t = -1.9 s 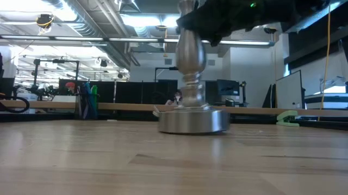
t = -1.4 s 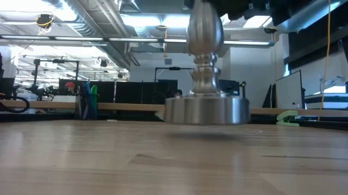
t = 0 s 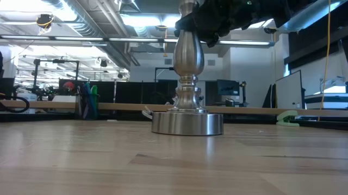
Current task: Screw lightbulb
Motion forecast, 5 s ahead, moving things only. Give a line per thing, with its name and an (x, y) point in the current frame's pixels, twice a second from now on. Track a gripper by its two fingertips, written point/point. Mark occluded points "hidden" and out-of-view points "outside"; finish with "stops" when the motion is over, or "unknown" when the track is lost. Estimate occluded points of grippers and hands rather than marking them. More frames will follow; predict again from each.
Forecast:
robot's right gripper: (178, 30)/(178, 35) outside/(203, 16) outside outside outside outside outside outside outside outside outside

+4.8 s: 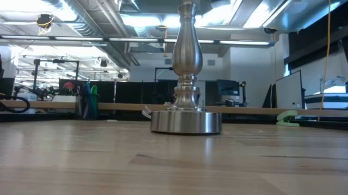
silver metal lamp: (187, 73) (187, 72) (187, 72) (186, 72) (185, 67) (193, 60) (192, 67) (187, 72) stops
robot's right gripper: outside outside/(203, 2) (188, 31)/(186, 41) (181, 35)/(182, 40) (182, 29)/(182, 34) outside (189, 14)/(185, 20) (200, 11)/(192, 24) outside outside outside

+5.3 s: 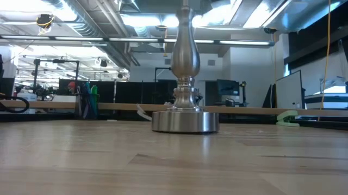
white lightbulb: hidden (181, 80) (91, 111) (64, 112) (100, 113) (133, 114) (137, 115) (138, 114) stops
robot's left gripper: outside outside (126, 11)/outside (57, 85)/(54, 81) (87, 90)/(92, 87) (120, 108)/(131, 104) (129, 126)/(139, 123) (133, 92)/(141, 88) (140, 86)/(145, 83) (127, 97)/(147, 85) (128, 112)/(148, 106)
robot's right gripper: outside outside (258, 12)/(258, 13) (256, 39)/(256, 40) (251, 60)/(250, 60) (248, 82)/(248, 82) (254, 93)/(254, 93) (254, 92)/(254, 92) (251, 89)/(250, 89) stops

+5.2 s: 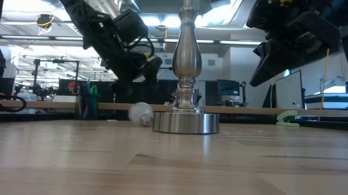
white lightbulb: (141, 114) (111, 114) (105, 114) (96, 113) (92, 113) (98, 113) (107, 114) (115, 114) (122, 114) (131, 114) (140, 115)
robot's left gripper: (140, 104)/(158, 99) (129, 93)/(147, 86) (126, 105)/(134, 102) (112, 111)/(120, 109) (69, 96)/(68, 96) (82, 86)/(83, 99) (72, 80)/(89, 80) (63, 103)/(84, 110) (78, 104)/(100, 104) (108, 102)/(129, 105) (124, 107)/(152, 97)

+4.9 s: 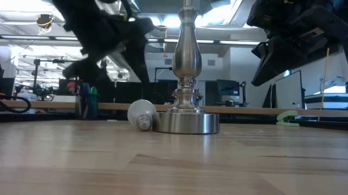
white lightbulb: (142, 115) (131, 115) (122, 115) hidden hidden hidden hidden hidden hidden hidden hidden
robot's left gripper: (121, 97)/(147, 88) (126, 120)/(153, 115) (113, 123)/(137, 124) (120, 123)/(135, 125) (133, 89)/(141, 86) outside outside outside outside outside (167, 1)/outside
robot's right gripper: (254, 90)/(253, 90) (250, 85)/(250, 85) (252, 85)/(251, 86) (251, 85)/(251, 86) (262, 78)/(262, 78) outside outside outside outside outside outside

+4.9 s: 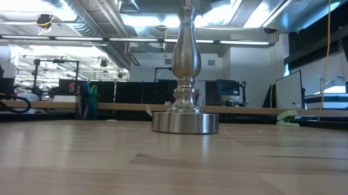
robot's left gripper: outside (189, 17)/(196, 4) (196, 12)/(197, 9) (198, 3)/outside (198, 3)/outside (198, 3)/outside (198, 4)/(198, 1) (197, 10)/(198, 7) stops

